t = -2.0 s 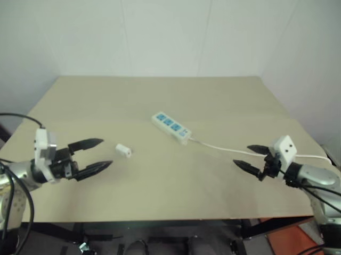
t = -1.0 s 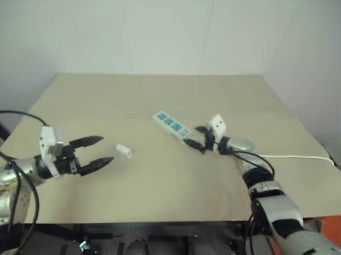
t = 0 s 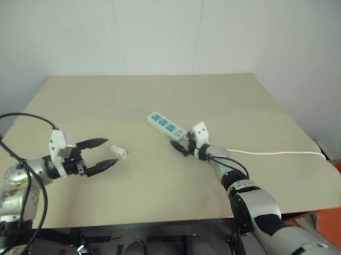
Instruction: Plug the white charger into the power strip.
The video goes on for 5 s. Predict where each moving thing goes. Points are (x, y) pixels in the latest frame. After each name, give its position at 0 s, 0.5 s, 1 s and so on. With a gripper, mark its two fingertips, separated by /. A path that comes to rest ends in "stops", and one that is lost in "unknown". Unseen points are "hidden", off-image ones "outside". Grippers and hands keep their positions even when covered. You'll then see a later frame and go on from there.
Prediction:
white power strip with blue sockets: (167, 127) (166, 129) (193, 154) (174, 170) (172, 169) (169, 167) stops
white charger: (119, 152) (120, 152) (123, 151) (123, 151) (122, 151) (120, 151) (120, 151) (119, 152) (120, 152) (126, 145) (150, 115)
left gripper: (109, 140)/(119, 159) (109, 142)/(118, 162) (113, 139)/(121, 161) (124, 122)/(117, 148) (131, 140)/(115, 157) (126, 145)/(110, 158) (125, 146)/(112, 160) (126, 148)/(116, 161) (124, 149)/(118, 159) (129, 143)/(126, 151) (157, 113)/(155, 123)
right gripper: (184, 133)/(170, 141) (185, 134)/(172, 142) (216, 154)/(206, 169) (197, 161)/(193, 181) (194, 160)/(190, 180) (192, 159)/(188, 180) stops

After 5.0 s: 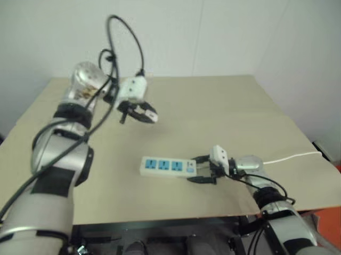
white charger: (150, 115) (152, 127) (165, 148) (170, 156) (172, 160) (175, 162) (175, 163) (172, 164) (173, 166) stops
left gripper: (157, 113)/(155, 123) (155, 116)/(157, 124) (170, 139)/(170, 147) (176, 148)/(176, 156) (178, 152)/(178, 159) (181, 154)/(181, 162) (181, 155)/(181, 162) (178, 157)/(178, 165) (178, 159)/(179, 167) (178, 159)/(179, 168) (175, 157)/(174, 177)

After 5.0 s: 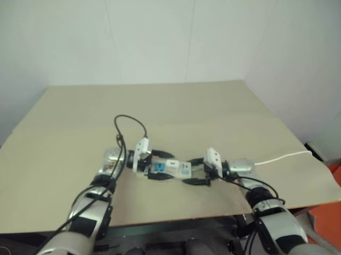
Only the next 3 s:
white power strip with blue sockets: (164, 170) (166, 169) (175, 169) stops
white charger: (172, 167) (175, 166) (184, 166) stops
left gripper: (175, 157)/(174, 177) (139, 140)/(142, 160) (101, 162)/(106, 185) (106, 157)/(111, 179) (112, 149)/(117, 171) (117, 142)/(120, 163) (117, 136)/(120, 154)
right gripper: (186, 161)/(181, 181) (196, 161)/(192, 183) (234, 162)/(234, 186) (244, 167)/(242, 191) (246, 165)/(242, 189) (239, 162)/(234, 185) (228, 157)/(224, 180)

